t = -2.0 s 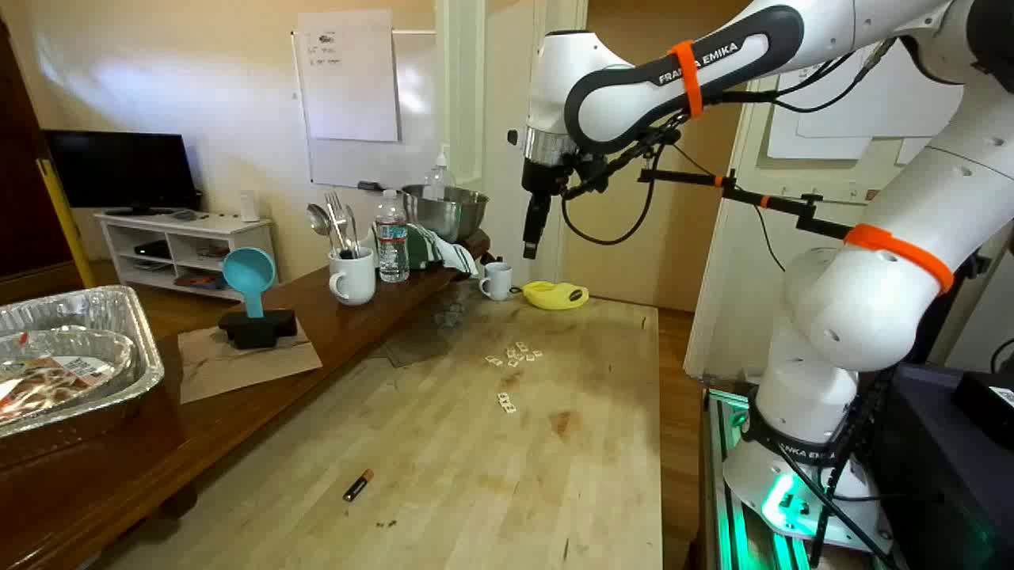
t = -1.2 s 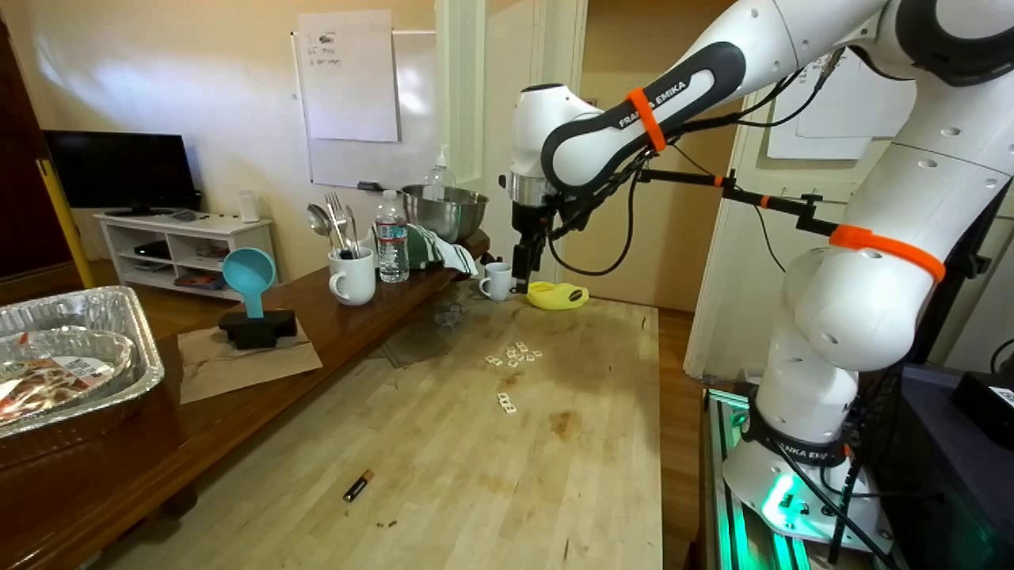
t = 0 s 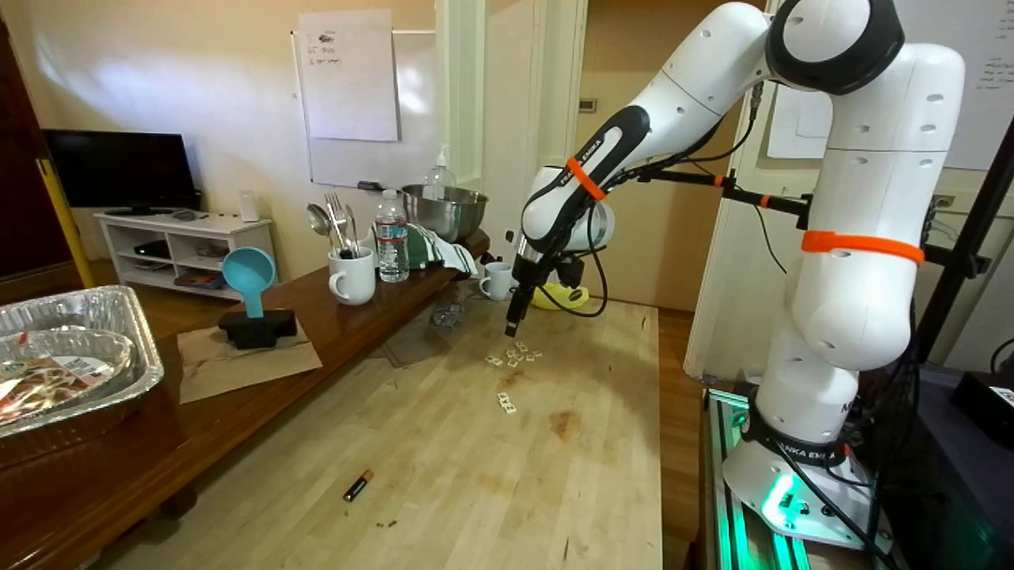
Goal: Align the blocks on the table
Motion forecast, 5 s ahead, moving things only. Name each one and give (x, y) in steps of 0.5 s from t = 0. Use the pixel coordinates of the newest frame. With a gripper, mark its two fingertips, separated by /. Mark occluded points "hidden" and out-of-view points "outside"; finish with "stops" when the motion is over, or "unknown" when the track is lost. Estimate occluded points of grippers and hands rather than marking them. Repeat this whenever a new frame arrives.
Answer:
small white letter tile: (510, 352) (510, 352) (510, 352) (510, 352) (505, 352) (494, 352) (483, 352) (475, 355) (475, 365) (487, 378) (503, 387)
gripper: (519, 319)/(511, 335) (519, 323)/(509, 339) (513, 340)/(508, 348) (511, 350)/(511, 351) (506, 353)/(506, 353) (493, 353)/(493, 353) (484, 350)/(484, 350) (475, 353)/(475, 353) (470, 362)/(470, 362) (487, 377)/(487, 377) (506, 385)/(506, 385)

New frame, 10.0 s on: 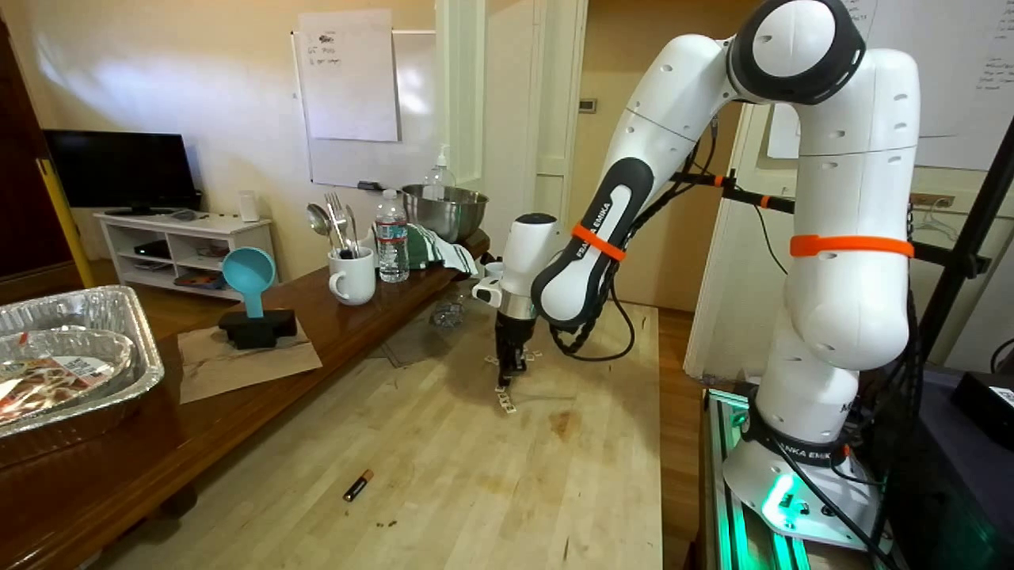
gripper: (503, 383)/(504, 384) (502, 384)/(503, 384) (501, 384)/(501, 385) (503, 385)/(503, 385) (505, 385)/(505, 385) (502, 382)/(502, 382) (502, 384)/(502, 384) (506, 398)/(506, 399) stops

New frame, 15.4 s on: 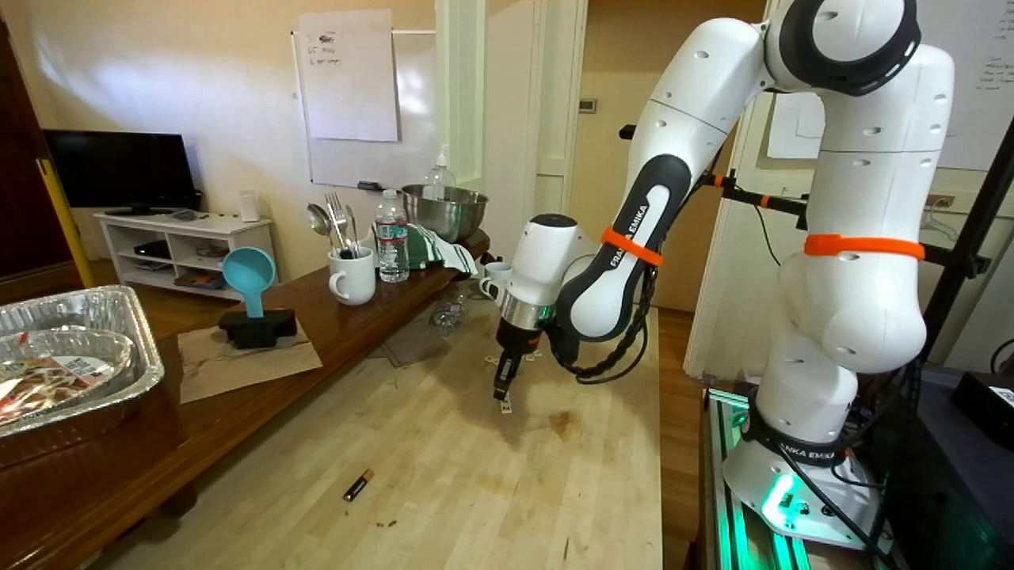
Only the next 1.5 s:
gripper: (500, 395)/(499, 397) (504, 379)/(502, 398) (506, 361)/(506, 391) unknown

